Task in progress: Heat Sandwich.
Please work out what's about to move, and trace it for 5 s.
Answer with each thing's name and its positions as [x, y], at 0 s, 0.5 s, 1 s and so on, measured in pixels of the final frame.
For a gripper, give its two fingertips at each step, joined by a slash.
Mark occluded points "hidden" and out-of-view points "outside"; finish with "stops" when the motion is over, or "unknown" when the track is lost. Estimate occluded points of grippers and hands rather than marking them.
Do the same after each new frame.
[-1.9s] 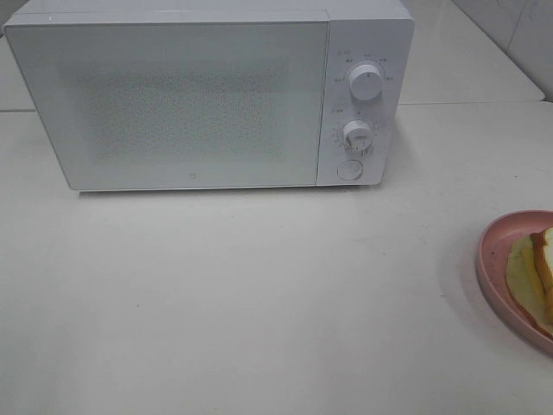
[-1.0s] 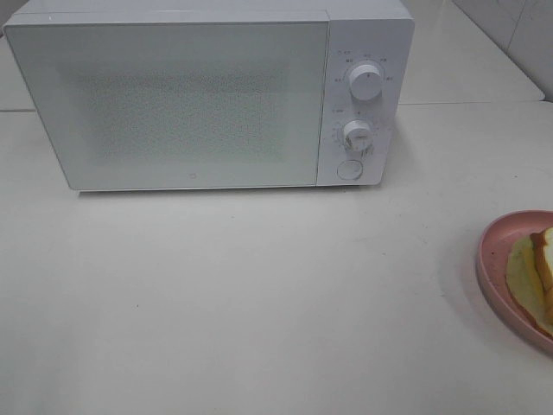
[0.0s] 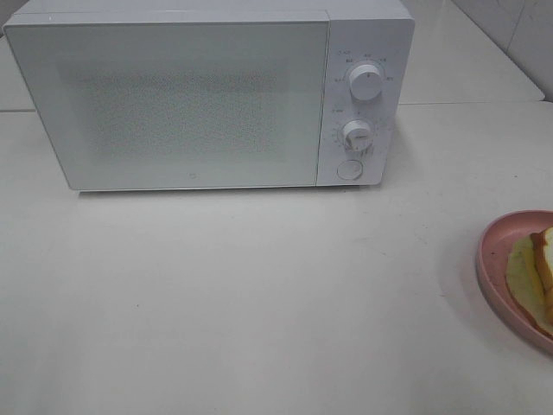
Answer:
black robot gripper: outside outside outside [512, 160]/[516, 146] [460, 159]/[465, 144] [408, 174]/[414, 159] [384, 191]/[391, 177] [367, 204]/[375, 190] [387, 215]/[388, 185] [397, 220]/[394, 193] [388, 212]/[386, 204]

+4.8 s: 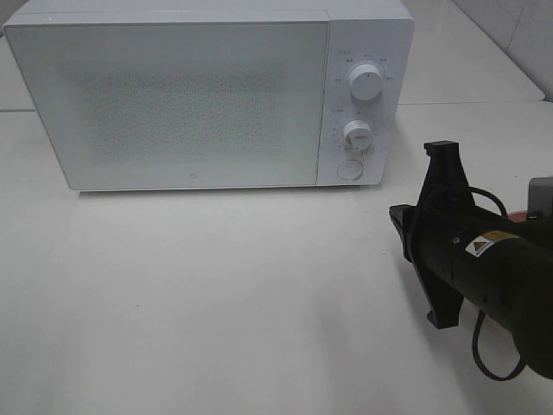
white microwave door: [177, 105] [177, 105] [177, 105] [177, 105] [177, 105] [177, 109] [177, 117] [133, 170] [84, 201] [81, 201] [80, 202]
black robot gripper: [393, 218]/[391, 209] [380, 204]/[379, 195] [366, 190]/[366, 181] [359, 182]/[359, 174] [353, 176]/[353, 169] [349, 172]/[349, 165] [347, 170]/[347, 163] [347, 170]/[347, 163] [347, 170]/[347, 163] [347, 170]/[347, 163] [349, 177]/[349, 169]

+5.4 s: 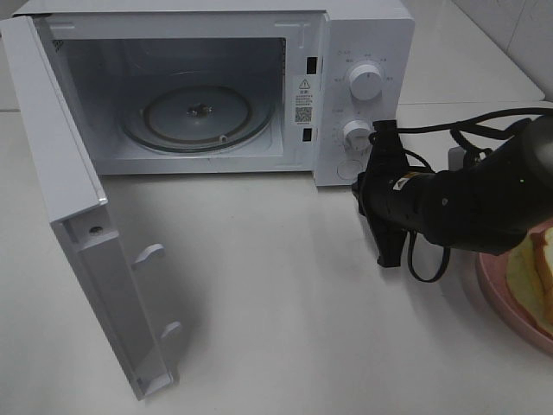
black robot gripper: [354, 191]/[355, 182] [352, 202]/[355, 194] [357, 241]/[363, 234] [402, 260]/[409, 256] [454, 246]/[486, 236] [468, 245]/[547, 223] [461, 255]/[542, 240] [449, 277]/[523, 263] [448, 289]/[515, 276] [466, 286]/[505, 276] [487, 285]/[500, 275]

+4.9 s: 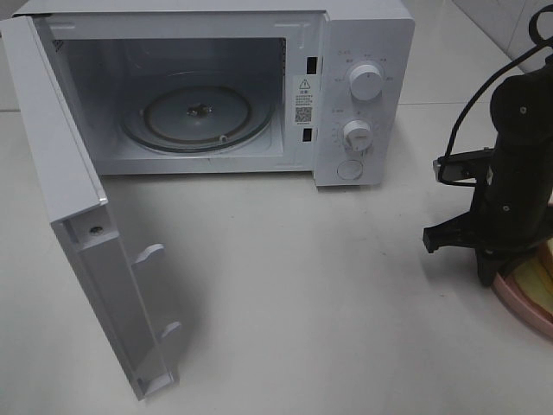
pink plate with sandwich: [545, 270] [545, 270] [547, 268] [546, 257] [545, 246] [543, 235] [532, 243] [512, 241] [473, 242] [423, 241] [389, 246]
black robot gripper: [486, 285]/[500, 275] [487, 285]/[500, 275] [490, 286]/[504, 275] [489, 285]/[503, 273] [488, 284]/[501, 272] [487, 283]/[500, 271] [499, 303]/[505, 289] [501, 316]/[505, 299] [484, 320]/[488, 303] [449, 318]/[450, 299] [426, 320]/[424, 300]

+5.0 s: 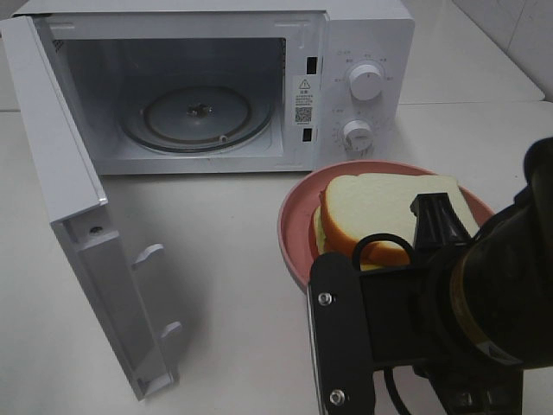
pink plate with sandwich: [389, 246] [352, 243] [326, 232] [314, 218] [316, 216] [308, 214] [265, 198] [219, 184] [200, 171] [186, 152] [181, 142]
black robot gripper: [426, 320]/[424, 300] [402, 311]/[397, 292] [384, 301]/[379, 284] [379, 282]/[372, 267] [387, 272]/[379, 258] [375, 264]/[367, 251] [323, 242]/[317, 230] [272, 221]/[268, 210] [246, 206]/[243, 195] [226, 183]/[223, 173] [215, 172]/[213, 162]

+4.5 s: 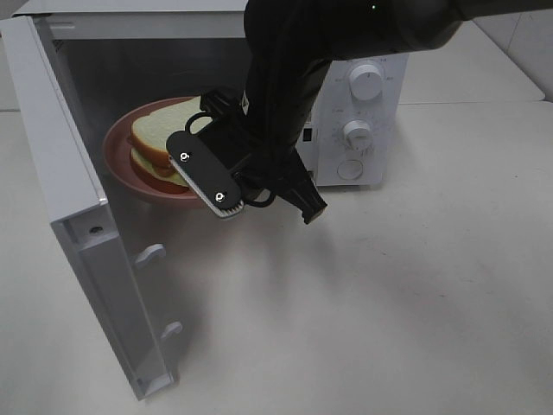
pink plate with sandwich: [186, 152] [181, 142] [177, 131] [172, 124] [181, 110] [190, 110] [191, 112] stops
black robot gripper: [226, 183]/[223, 173] [215, 172]/[213, 162] [204, 162]/[202, 151] [196, 151]/[194, 142] [202, 139]/[200, 130] [208, 138]/[207, 129] [209, 146]/[208, 121] [209, 153]/[208, 112] [216, 163]/[214, 111] [231, 177]/[229, 116] [254, 191]/[254, 121]

